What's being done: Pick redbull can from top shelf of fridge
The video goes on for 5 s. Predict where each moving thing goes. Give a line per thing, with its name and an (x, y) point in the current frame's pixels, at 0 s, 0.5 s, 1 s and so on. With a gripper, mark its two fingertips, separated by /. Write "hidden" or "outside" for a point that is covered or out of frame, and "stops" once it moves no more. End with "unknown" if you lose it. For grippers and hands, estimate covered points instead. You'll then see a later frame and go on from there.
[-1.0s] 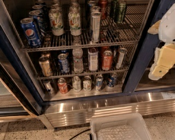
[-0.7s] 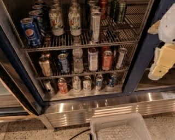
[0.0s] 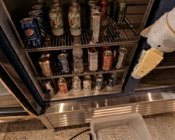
robot gripper with yellow fingers: (134, 76)/(141, 34) (127, 70)/(138, 29) (121, 66)/(136, 27) (114, 62)/(132, 26) (100, 53)/(124, 24) (97, 48)/(122, 21) (94, 43)/(121, 17) (88, 39)/(118, 15) (84, 36)/(115, 14) (81, 36)/(111, 16) (83, 33)/(107, 18)

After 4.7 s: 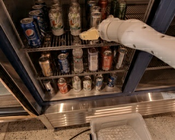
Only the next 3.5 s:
slim silver Red Bull can: (95, 27) (95, 27) (95, 27) (95, 27) (95, 26) (97, 24) (99, 19) (101, 14)
robot gripper with yellow fingers: (80, 36)/(110, 16) (84, 31)/(105, 19) (86, 29)/(103, 20) (87, 28)/(101, 21) (87, 27)/(102, 20) (88, 24)/(103, 17) (90, 18)/(105, 11) (91, 13)/(107, 6)

